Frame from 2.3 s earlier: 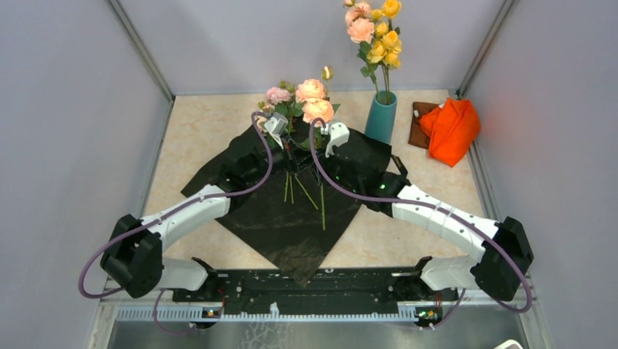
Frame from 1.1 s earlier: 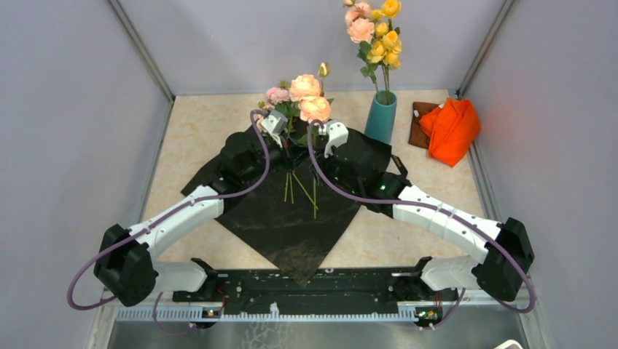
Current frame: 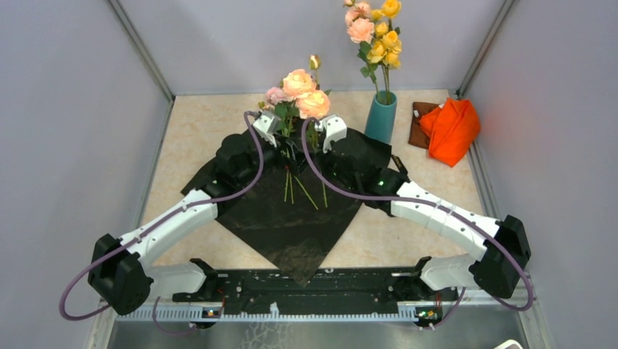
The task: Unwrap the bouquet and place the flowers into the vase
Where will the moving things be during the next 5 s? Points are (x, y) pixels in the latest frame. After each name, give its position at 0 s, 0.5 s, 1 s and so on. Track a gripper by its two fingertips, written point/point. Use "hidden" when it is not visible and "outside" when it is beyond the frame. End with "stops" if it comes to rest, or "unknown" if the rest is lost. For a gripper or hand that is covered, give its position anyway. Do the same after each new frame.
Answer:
orange-peach rose stem: (311, 123) (352, 68) (392, 34) (405, 31) (404, 37) (393, 55) (383, 66) stops
light peach rose stem: (283, 150) (283, 150) (283, 150) (283, 150) (283, 150) (283, 150) (283, 150) (283, 150) (283, 150) (285, 145) (289, 138)
left gripper: (304, 150)/(299, 168) (301, 171)/(289, 192) (298, 191)/(288, 207) (300, 196)/(288, 210) (300, 197)/(288, 211) (298, 197)/(287, 211) (298, 188)/(286, 202) (294, 167)/(279, 179) (294, 165)/(278, 174) (293, 160)/(281, 167) (293, 153)/(287, 158)
right gripper: (315, 161)/(322, 159) (346, 118)/(352, 116) (377, 82)/(383, 80) (393, 68)/(398, 66) (393, 74)/(397, 72) (381, 97)/(387, 91) (382, 107)/(389, 92) (384, 127)/(393, 110) (372, 151)/(384, 139) (360, 155)/(372, 143) (351, 158)/(362, 144)

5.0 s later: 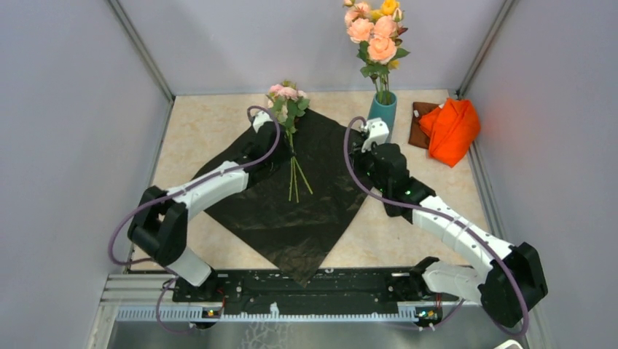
light peach rose stem: (289, 138) (297, 150) (307, 147) (306, 143) (304, 140) (307, 139) (314, 122) (323, 125) (326, 123) (327, 121) (329, 117)
left gripper: (293, 152)/(288, 157) (288, 171)/(283, 181) (293, 169)/(289, 178) (293, 168)/(288, 178) (293, 167)/(288, 178) (294, 170)/(287, 189) (295, 174)/(284, 197) (314, 163)/(299, 187) (323, 170)/(303, 191) (328, 174)/(305, 192) (330, 169)/(308, 186)
right gripper: (351, 158)/(361, 144) (325, 159)/(332, 146) (305, 157)/(312, 141) (303, 153)/(308, 141) (300, 149)/(305, 141) (300, 148)/(305, 142) (308, 133)/(313, 128) (320, 138)/(326, 133) stops

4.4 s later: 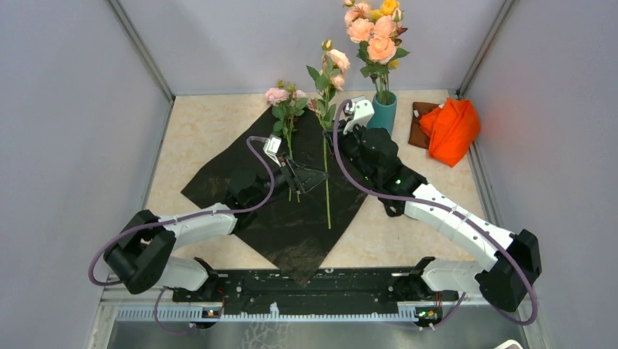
light peach rose stem: (326, 121) (327, 118) (338, 114) (338, 112) (336, 104) (375, 55) (406, 25) (397, 51) (394, 69) (402, 79) (414, 74)
left gripper: (327, 174)/(305, 193) (330, 170)/(307, 187) (325, 168)/(311, 181) (324, 167)/(310, 184) (305, 191)/(288, 210) (296, 201)/(280, 220) (295, 201)/(280, 220) (293, 202)/(279, 220) (293, 197)/(279, 215) (295, 165)/(281, 179) (299, 170)/(284, 176)
right gripper: (323, 138)/(329, 133) (324, 138)/(330, 133) (325, 143)/(331, 138) (324, 144)/(330, 140) (333, 138)/(339, 133) (365, 94)/(371, 90) (391, 60)/(397, 56) (384, 81)/(389, 76) (382, 96)/(388, 83) (398, 113)/(405, 93) (394, 142)/(399, 112)

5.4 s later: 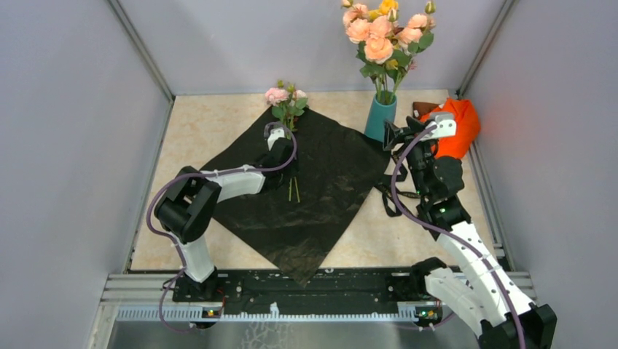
pink rose stem: (285, 133) (283, 131) (286, 124) (281, 148) (280, 151) (279, 151) (278, 151) (277, 152) (282, 146) (290, 159) (300, 184)
pale blush-white rose stem: (293, 138) (292, 136) (294, 129) (288, 150) stops
left gripper: (298, 171)/(284, 176) (294, 166)/(288, 169) (292, 158)/(287, 162) (285, 181)/(279, 185) (282, 183)/(274, 190) (273, 182)/(262, 192) (264, 181)/(251, 195) (267, 184)/(253, 197) (270, 173)/(258, 188) (273, 157)/(260, 177) (276, 153)/(260, 176)
right gripper: (383, 149)/(387, 121) (380, 150)/(383, 123) (351, 159)/(348, 135) (315, 159)/(316, 138) (282, 156)/(288, 142) (279, 158)/(287, 149) (275, 159)/(287, 157) (279, 158)/(287, 156) (285, 154)/(291, 151) (289, 161)/(296, 157) (289, 170)/(296, 164)

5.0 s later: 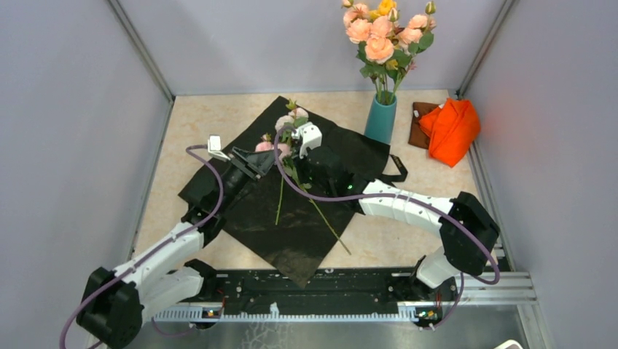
pink rose stem: (300, 186) (299, 190) (299, 190) (299, 190) (299, 190) (306, 169) (328, 112) (354, 66) (388, 44) (416, 27) (405, 48)
left gripper: (276, 152)/(260, 176) (265, 164)/(248, 189) (242, 170)/(234, 197) (243, 170)/(235, 196) (244, 170)/(236, 196) (248, 171)/(239, 196) (259, 174)/(248, 197) (266, 176)/(253, 197) stops
right gripper: (289, 171)/(296, 165) (277, 168)/(292, 163) (287, 159)/(301, 152) (295, 191)/(309, 183) (298, 193)/(308, 187) (309, 182)/(315, 179) (334, 154)/(340, 151) (359, 123)/(365, 120) (382, 86)/(388, 82) (400, 57)/(406, 53) (390, 79)/(396, 75)

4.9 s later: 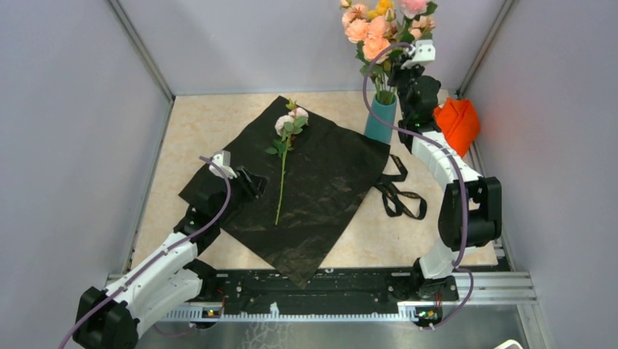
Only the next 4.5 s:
pink rose stem: (406, 46) (399, 58) (405, 63) (411, 64) stops
pale blush-white rose stem: (287, 154) (287, 154) (287, 154) (287, 154) (287, 154) (298, 146) (309, 137) (320, 129) (325, 126) (331, 122)
left gripper: (267, 179)/(256, 199) (270, 181)/(259, 200) (274, 180)/(263, 198) (293, 146)/(280, 155) (296, 149)/(277, 151) (301, 148)/(287, 151) (306, 147)/(298, 151) (311, 145)/(308, 151) (315, 145)/(312, 151) (319, 144)/(317, 150)
right gripper: (391, 77)/(397, 73) (386, 92)/(392, 88) (381, 104)/(389, 89) (391, 129)/(396, 103) (398, 141)/(401, 110) (385, 148)/(385, 119) (372, 154)/(368, 128) (358, 159)/(352, 137) (339, 161)/(339, 142) (320, 163)/(325, 148)

